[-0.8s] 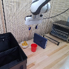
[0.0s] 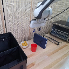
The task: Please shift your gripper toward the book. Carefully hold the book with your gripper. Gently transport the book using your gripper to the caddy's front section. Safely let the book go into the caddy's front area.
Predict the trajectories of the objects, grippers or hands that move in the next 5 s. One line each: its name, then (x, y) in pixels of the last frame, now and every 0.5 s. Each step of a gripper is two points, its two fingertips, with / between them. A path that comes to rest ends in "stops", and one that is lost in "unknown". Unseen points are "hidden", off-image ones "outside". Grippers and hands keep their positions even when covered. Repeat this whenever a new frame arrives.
dark blue book: (40, 41) (40, 41) (40, 41) (41, 40) (41, 40) (40, 40) (40, 39) (40, 38) (40, 32) (44, 24) (45, 18)
gripper: (39, 30)/(34, 31) (42, 33)/(37, 34) (42, 36)/(38, 38) (43, 38)/(38, 39) (41, 39)/(39, 39) (40, 39)/(38, 39) (40, 38)/(38, 38) (41, 38)/(39, 38) (40, 31)/(38, 32) (43, 24)/(41, 24) (47, 17)/(45, 17)

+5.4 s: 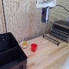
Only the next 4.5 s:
dark blue book: (45, 15) (41, 14) (38, 15) (33, 17) (28, 21) (22, 26) (17, 31) (13, 37) (11, 43) (9, 46)
gripper: (46, 14)/(43, 14) (43, 13)/(41, 13) (39, 14)/(37, 14) (37, 16)/(34, 16) (31, 20)/(29, 20) (26, 24)/(24, 24) (21, 27)/(20, 27) (17, 32)/(15, 32) (16, 38)/(14, 37) (14, 40)/(12, 40)

